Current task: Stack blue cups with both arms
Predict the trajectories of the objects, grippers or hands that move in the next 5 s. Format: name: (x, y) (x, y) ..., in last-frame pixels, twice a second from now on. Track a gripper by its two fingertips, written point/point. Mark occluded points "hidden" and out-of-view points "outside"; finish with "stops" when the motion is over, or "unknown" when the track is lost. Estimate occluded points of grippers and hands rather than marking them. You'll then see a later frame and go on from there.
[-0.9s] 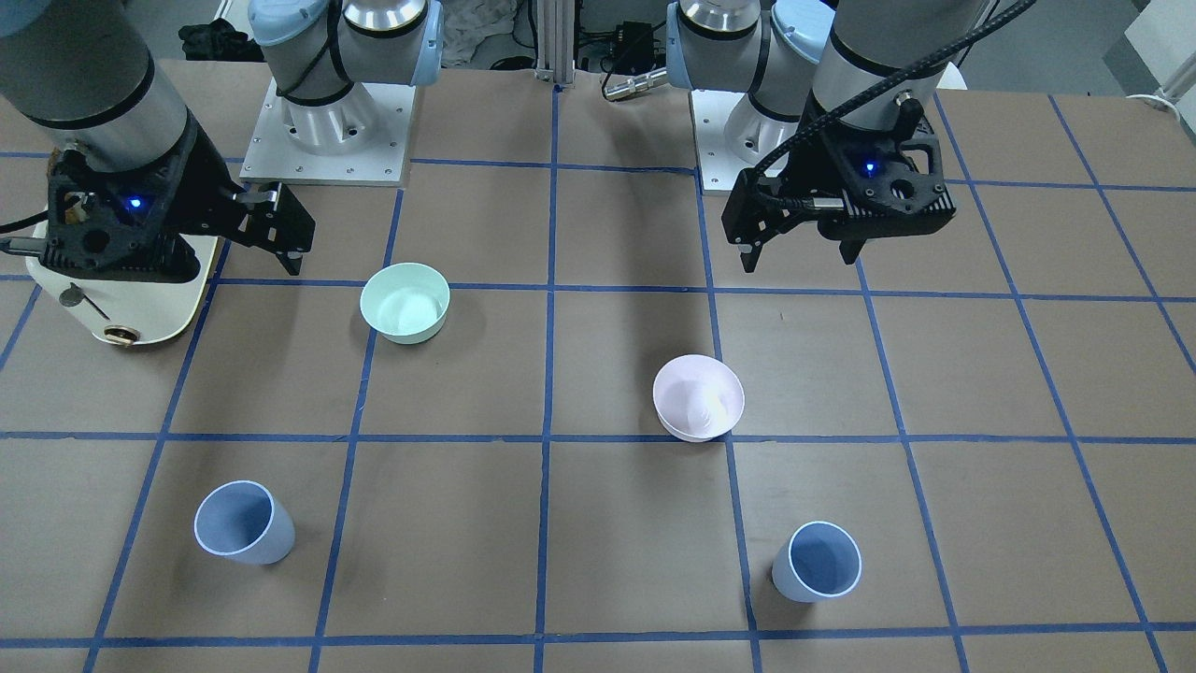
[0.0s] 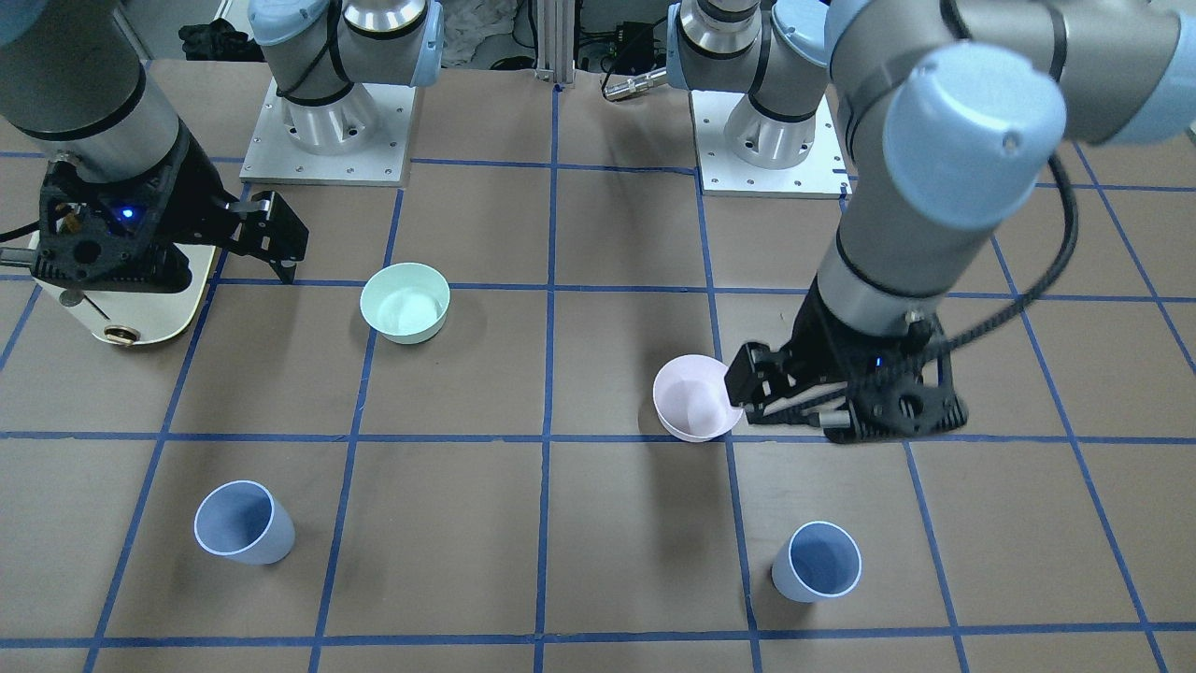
blue cup: (245, 523) (245, 523) (245, 523) (245, 523) (245, 523) (236, 519) (235, 514) (237, 509) (247, 495) (331, 425) (436, 363)
blue cup: (817, 561) (817, 561) (816, 562) (815, 567) (813, 572) (681, 546) (607, 483) (571, 413) (540, 355) stops
robot's left gripper: (844, 412)/(752, 421) (855, 554)/(767, 546) (851, 569)/(775, 564) (839, 570)/(782, 567) (804, 572)/(801, 572) (668, 572)/(664, 572) (501, 399)/(498, 399) (509, 358)/(505, 359) (531, 337)/(479, 351) (604, 223)/(526, 241) (722, 191)/(639, 194)
robot's right gripper: (287, 279)/(188, 275) (223, 397)/(130, 389) (224, 490)/(134, 485) (224, 522)/(141, 516) (229, 526)/(158, 521) (207, 519)/(196, 519) (193, 520)/(187, 520) (183, 521)/(178, 521) (215, 494)/(210, 494) (284, 423)/(278, 422) (413, 354)/(408, 353)

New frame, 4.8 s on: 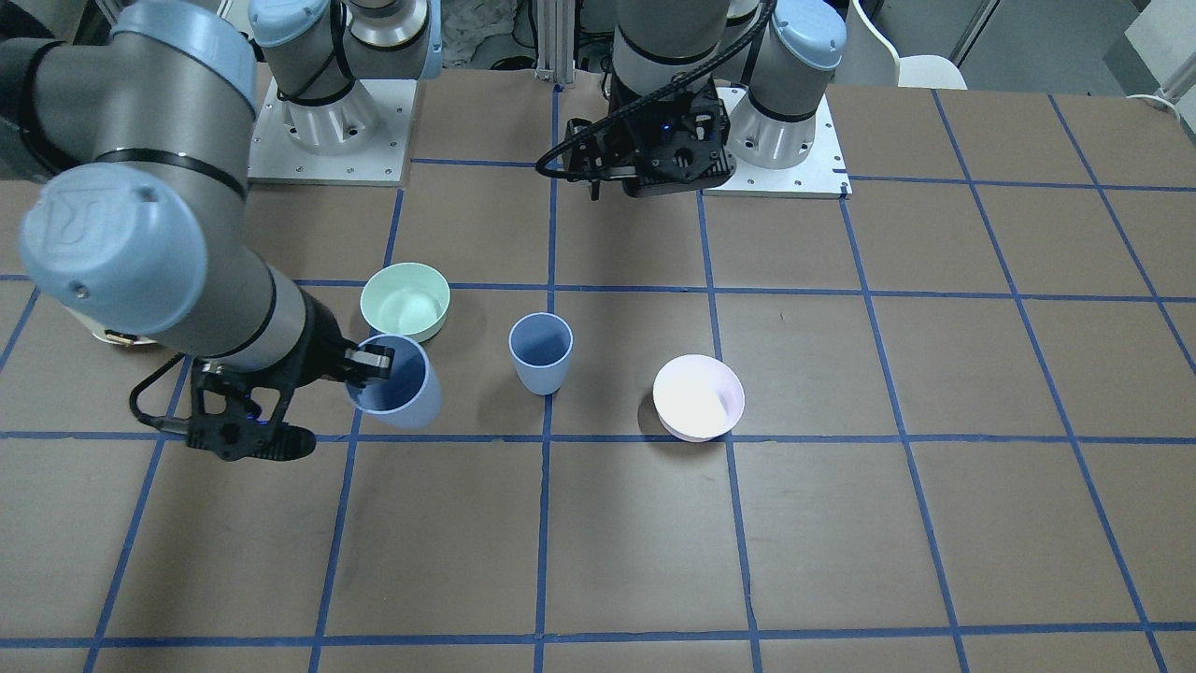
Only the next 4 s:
blue cup: (394, 381) (495, 338) (540, 319) (540, 321) (540, 323) (538, 326) stops
robot's left gripper: (677, 185)/(596, 196) (776, 216)/(691, 213) (794, 233)/(708, 228) (794, 235)/(707, 231) (794, 235)/(708, 231) (794, 235)/(708, 231) (794, 235)/(707, 231) (794, 235)/(707, 231) (799, 230)/(712, 222)
robot's right gripper: (360, 379)/(355, 378) (475, 326)/(471, 325) (513, 297)/(508, 296) (513, 300)/(508, 299) (513, 309)/(508, 308) (518, 324)/(481, 317) (472, 345)/(390, 330) (348, 308)/(257, 296) (301, 268)/(208, 256)

